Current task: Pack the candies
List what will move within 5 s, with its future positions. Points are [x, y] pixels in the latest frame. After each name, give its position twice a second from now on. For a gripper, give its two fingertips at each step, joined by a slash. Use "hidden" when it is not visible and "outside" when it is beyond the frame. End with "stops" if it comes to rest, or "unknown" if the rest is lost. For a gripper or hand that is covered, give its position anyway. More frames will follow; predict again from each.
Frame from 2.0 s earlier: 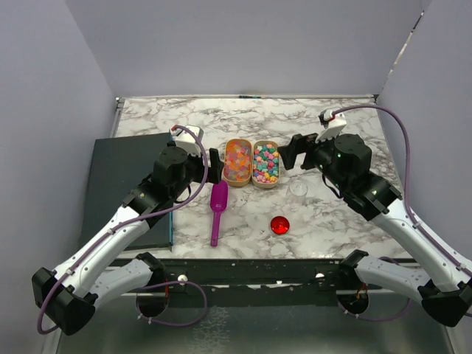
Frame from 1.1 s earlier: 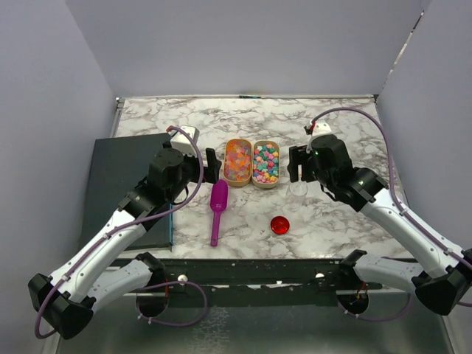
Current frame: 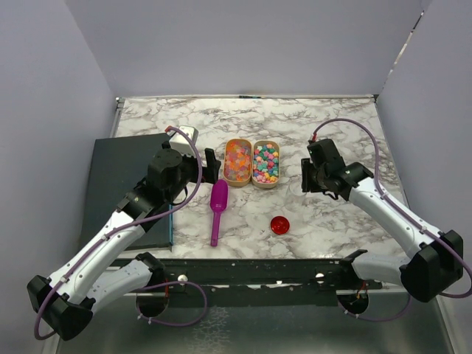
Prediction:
clear plastic jar: [297, 192] [297, 192] [295, 191] [279, 200] [263, 214] [258, 219] stops
robot's left gripper: [192, 156]/[219, 161] [192, 156]/[219, 161] [192, 156]/[219, 161] [187, 154]/[215, 159] [181, 152]/[210, 156] [181, 152]/[209, 156] [181, 152]/[209, 156] [190, 169]/[216, 170] [199, 198]/[220, 196] [208, 197]/[219, 196] [212, 193]/[214, 193]
robot's right gripper: [303, 186]/[313, 185] [305, 189]/[306, 189] [306, 184]/[306, 184] [283, 191]/[283, 191] [269, 207]/[269, 207] [265, 212]/[265, 212] [261, 214]/[266, 211] [266, 200]/[274, 196] [279, 204]/[287, 201] [284, 207]/[292, 204] [284, 208]/[293, 205]

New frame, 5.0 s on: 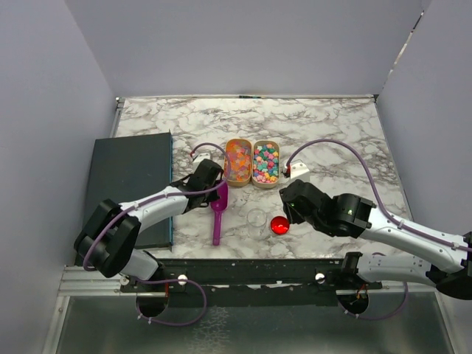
purple plastic scoop: [218, 208] [220, 204] [217, 183] [215, 178] [213, 176] [236, 170] [258, 164] [289, 163] [311, 174] [318, 178] [325, 176]
robot's left gripper: [212, 193]/[214, 193] [211, 189]/[211, 189] [205, 168]/[205, 168] [203, 164]/[203, 164] [201, 162]/[201, 162] [197, 164]/[202, 161] [184, 164]/[201, 155] [175, 161]/[202, 154] [182, 157]/[209, 155] [189, 164]/[216, 164] [190, 164]/[217, 166]
robot's right gripper: [284, 208]/[293, 205] [282, 208]/[290, 204] [248, 195]/[260, 188] [219, 199]/[234, 189] [215, 198]/[226, 191] [220, 194]/[224, 191] [239, 188]/[244, 186] [292, 181]/[297, 180] [311, 192]/[316, 192] [317, 189]/[321, 190] [320, 187]/[325, 189]

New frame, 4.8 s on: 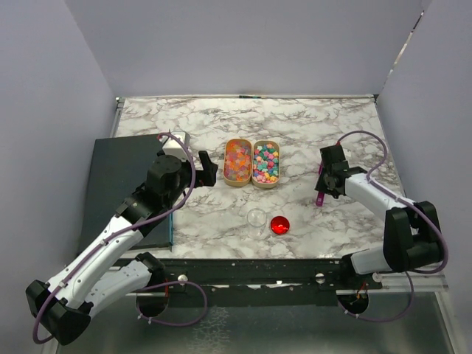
tray of orange gummy candies: [237, 162] [237, 162] [237, 162] [237, 162] [237, 162] [237, 162] [237, 163] [238, 165] [240, 169] stops
robot's right gripper: [320, 189]/[325, 190] [317, 186]/[326, 189] [315, 173]/[326, 177] [274, 152]/[286, 152] [253, 159]/[263, 158] [249, 163]/[258, 162] [250, 168]/[254, 168] [252, 169]/[252, 169] [256, 173]/[256, 173] [255, 174]/[256, 174] [259, 167]/[264, 165]

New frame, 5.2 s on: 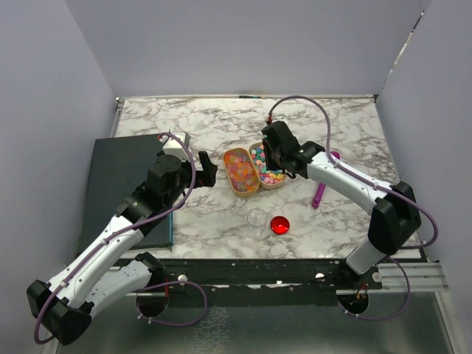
purple plastic scoop: [327, 177] [327, 177] [327, 177] [327, 177] [327, 177] [326, 175] [321, 166] [296, 157] [271, 173] [258, 198] [255, 205]
robot's left gripper: [189, 165]/[216, 166] [190, 165]/[216, 166] [190, 165]/[216, 166] [190, 165]/[216, 166] [190, 165]/[216, 166] [190, 165]/[216, 166] [190, 165]/[216, 166] [195, 165]/[221, 168] [203, 166]/[227, 170] [216, 181]/[232, 185] [221, 195]/[231, 198]
robot's right gripper: [268, 163]/[275, 162] [290, 172]/[308, 173] [313, 184]/[333, 189] [315, 180]/[332, 187] [317, 183]/[329, 188] [321, 184]/[325, 186] [319, 173]/[324, 174] [293, 165]/[298, 164] [267, 193]/[271, 188] [262, 208]/[264, 203] [264, 208]/[265, 202]

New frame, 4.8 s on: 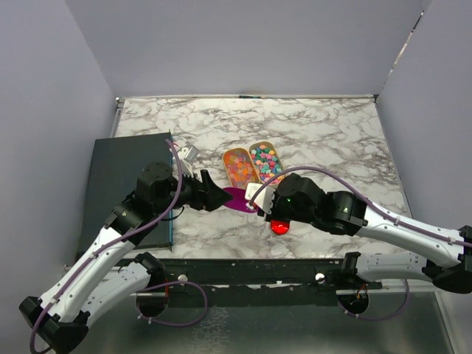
purple plastic scoop: [255, 204] [255, 206] [256, 209] [256, 213] [259, 213] [259, 213] [259, 212] [260, 208] [266, 189] [277, 175] [285, 175]
robot's left gripper: [219, 192]/[232, 196] [225, 199]/[230, 201] [229, 202]/[229, 202] [230, 207]/[230, 207] [233, 206]/[233, 206] [234, 207]/[234, 207] [234, 206]/[234, 206] [232, 201]/[238, 203] [211, 182]/[230, 184] [190, 170]/[215, 174] [182, 173]/[209, 177]
robot's right gripper: [264, 208]/[265, 202] [263, 210]/[264, 204] [264, 211]/[265, 205] [268, 219]/[271, 197] [267, 225]/[269, 204] [263, 220]/[264, 207] [264, 215]/[265, 209] [266, 211]/[267, 205] [270, 194]/[273, 189] [278, 173]/[282, 170] [286, 177]/[290, 174]

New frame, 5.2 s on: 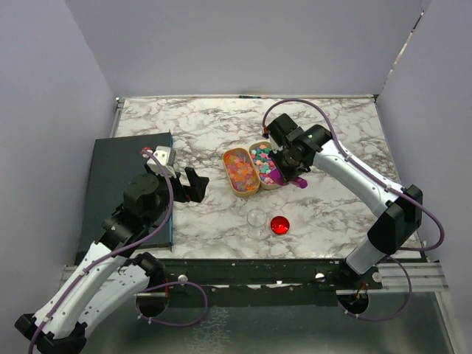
purple plastic scoop: [285, 177] [285, 178] [284, 178] [279, 177] [275, 176] [273, 176] [272, 177] [271, 177] [275, 177] [279, 176] [281, 169]
robot's right gripper: [286, 180]/[290, 178] [286, 180]/[290, 178] [285, 179]/[289, 177] [281, 178]/[285, 176] [278, 177]/[282, 175] [275, 178]/[279, 177] [273, 179]/[277, 177] [273, 180]/[277, 178] [276, 180]/[280, 179] [280, 179]/[283, 178] [285, 176]/[288, 174]

